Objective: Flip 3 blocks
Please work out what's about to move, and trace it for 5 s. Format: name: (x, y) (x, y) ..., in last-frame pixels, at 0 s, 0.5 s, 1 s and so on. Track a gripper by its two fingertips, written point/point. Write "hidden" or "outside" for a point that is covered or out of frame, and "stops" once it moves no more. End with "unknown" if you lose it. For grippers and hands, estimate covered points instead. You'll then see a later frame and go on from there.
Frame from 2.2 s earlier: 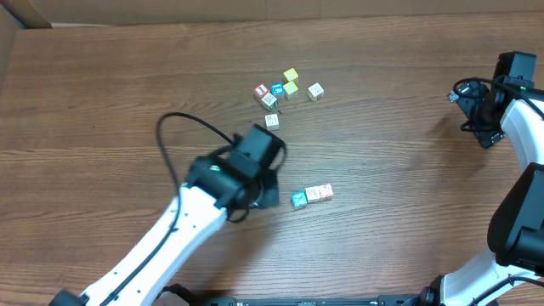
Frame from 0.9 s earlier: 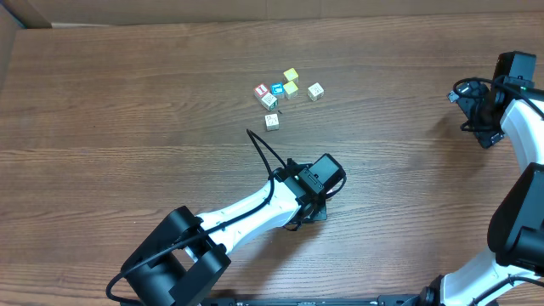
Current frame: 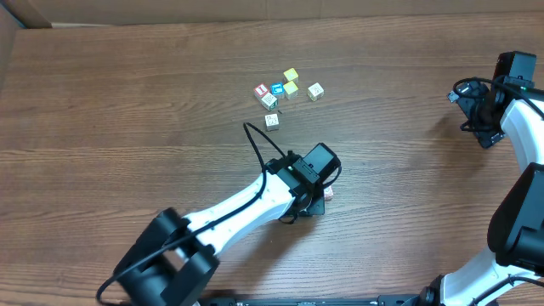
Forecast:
robot's left gripper: (305, 206)/(305, 206) (276, 186)/(276, 186) (267, 186)/(267, 186) (271, 187)/(271, 187) (259, 183)/(259, 183) (249, 181)/(250, 181) (265, 182)/(265, 182) (277, 193)/(277, 193) (276, 193)/(276, 193) (281, 197)/(281, 197) (285, 197)/(285, 197)
robot's right gripper: (455, 101)/(479, 133) (455, 101)/(479, 133) (444, 100)/(464, 134) (406, 135)/(406, 135) (355, 169)/(355, 169) (357, 178)/(357, 178) (351, 188)/(351, 188) (344, 186)/(344, 186) (342, 185)/(342, 185) (341, 186)/(341, 186) (336, 190)/(336, 190)

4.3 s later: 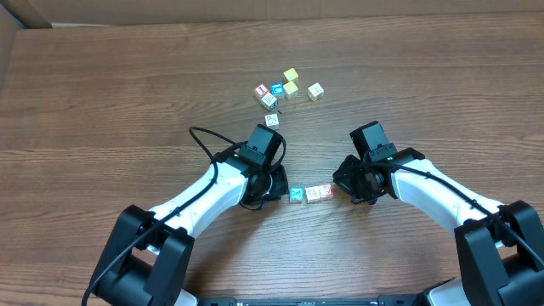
robot's left gripper: (278, 193)/(279, 193) (282, 198)/(282, 198) (286, 198)/(286, 198) (287, 198)/(287, 198) (288, 199)/(288, 199) (287, 200)/(287, 200) (282, 173)/(282, 173) (293, 175)/(293, 175) (296, 181)/(296, 181) stops

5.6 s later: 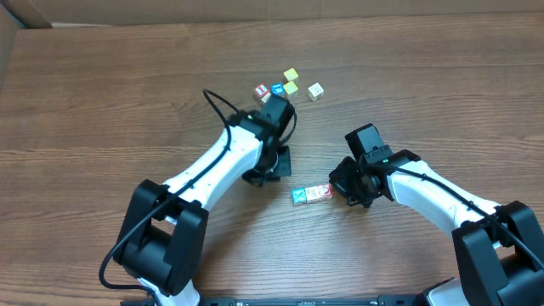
blue X block: (299, 196) (300, 196) (300, 196) (299, 195) (291, 191) (284, 188) stops
white picture block: (313, 195) (313, 195) (313, 195) (312, 196) (302, 196) (292, 197) (288, 198) stops
red letter block: (326, 192) (326, 192) (326, 191) (324, 192) (312, 199) (300, 205) (296, 208) (296, 208) (296, 209) (297, 210) hidden
robot's left gripper: (274, 178)/(274, 178) (286, 196)/(286, 196) (288, 194)/(288, 194) (289, 192)/(289, 192) (281, 189)/(281, 189) (274, 178)/(274, 178) (274, 178)/(274, 177) (270, 174)/(270, 174) (271, 177)/(271, 177) (271, 177)/(271, 177) (276, 176)/(276, 176)
robot's right gripper: (337, 189)/(337, 189) (337, 189)/(337, 189) (336, 189)/(336, 189) (336, 190)/(336, 190) (325, 195)/(325, 195) (308, 209)/(308, 209) (306, 216)/(306, 216) (310, 219)/(310, 219) (303, 222)/(303, 222) (302, 217)/(302, 217) (298, 217)/(298, 217)

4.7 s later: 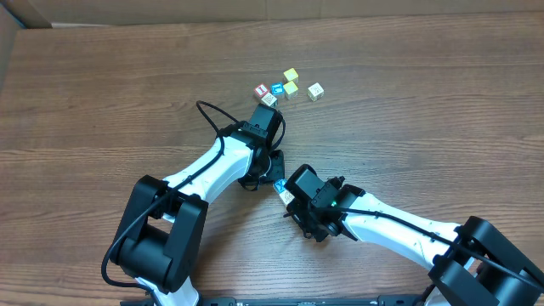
robot's left gripper: (272, 177)/(272, 177) (276, 175)/(276, 175) (280, 169)/(280, 169) (281, 169)/(281, 169) (271, 154)/(271, 154) (257, 174)/(257, 174) (260, 176)/(260, 176) (261, 181)/(261, 181) (264, 182)/(264, 182) (266, 185)/(266, 185) (273, 185)/(273, 185)
robot's right gripper: (299, 218)/(299, 218) (297, 216)/(297, 216) (290, 213)/(291, 214) (286, 216)/(286, 216) (289, 198)/(289, 198) (331, 167)/(331, 167) (302, 172)/(302, 172) (299, 173)/(299, 173) (296, 175)/(296, 175) (306, 169)/(306, 169) (309, 168)/(309, 168)

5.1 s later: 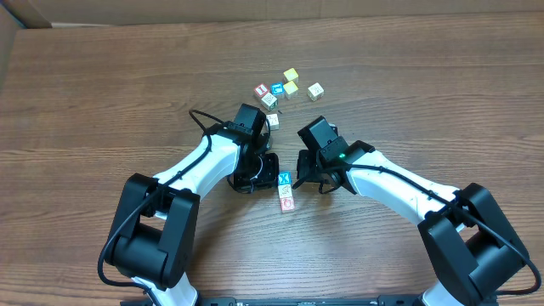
robot's left gripper: (274, 185)/(274, 185) (275, 187)/(275, 187) (276, 162)/(276, 162) (251, 162)/(251, 162) (237, 168)/(237, 168) (237, 170)/(237, 170) (237, 170)/(237, 170) (237, 170)/(237, 170) (229, 159)/(229, 159) (190, 140)/(192, 139) (204, 161)/(204, 161)
robot's right gripper: (309, 169)/(309, 169) (309, 169)/(309, 169) (302, 163)/(302, 163) (294, 149)/(294, 149) (287, 155)/(287, 155) (288, 165)/(288, 165) (288, 167)/(288, 167) (289, 168)/(289, 168) (315, 131)/(321, 131) (336, 146)/(336, 146) (306, 214)/(306, 214)

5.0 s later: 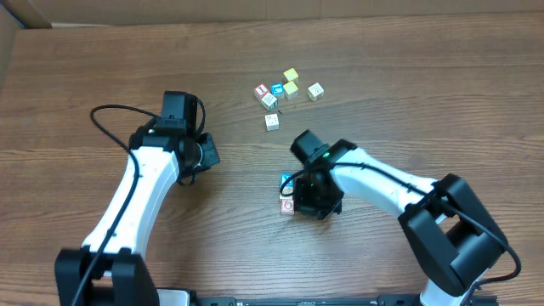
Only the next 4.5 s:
robot's left gripper: (204, 161)/(204, 161) (218, 170)/(218, 170) (219, 170)/(219, 170) (219, 170)/(219, 170) (219, 170)/(219, 170) (219, 170)/(219, 170) (219, 170)/(219, 170) (222, 174)/(222, 174) (247, 185)/(247, 185) (218, 144)/(254, 134)
robot's right gripper: (306, 214)/(306, 214) (299, 206)/(299, 206) (297, 203)/(297, 203) (299, 205)/(299, 205) (301, 208)/(301, 208) (298, 207)/(298, 207) (296, 207)/(296, 207) (304, 206)/(304, 206) (321, 188)/(321, 188) (356, 134)/(398, 142)

